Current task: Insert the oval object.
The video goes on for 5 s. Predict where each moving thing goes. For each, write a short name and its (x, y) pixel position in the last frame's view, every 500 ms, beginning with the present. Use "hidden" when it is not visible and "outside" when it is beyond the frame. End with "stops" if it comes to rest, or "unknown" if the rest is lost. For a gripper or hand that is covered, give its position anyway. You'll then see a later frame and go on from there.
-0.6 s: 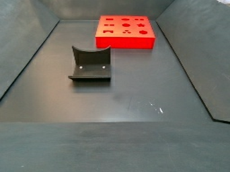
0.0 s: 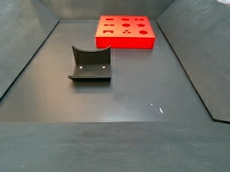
yellow oval peg: hidden hidden (128, 1) (129, 3) (127, 3) (124, 4) (126, 5) (127, 7) stops

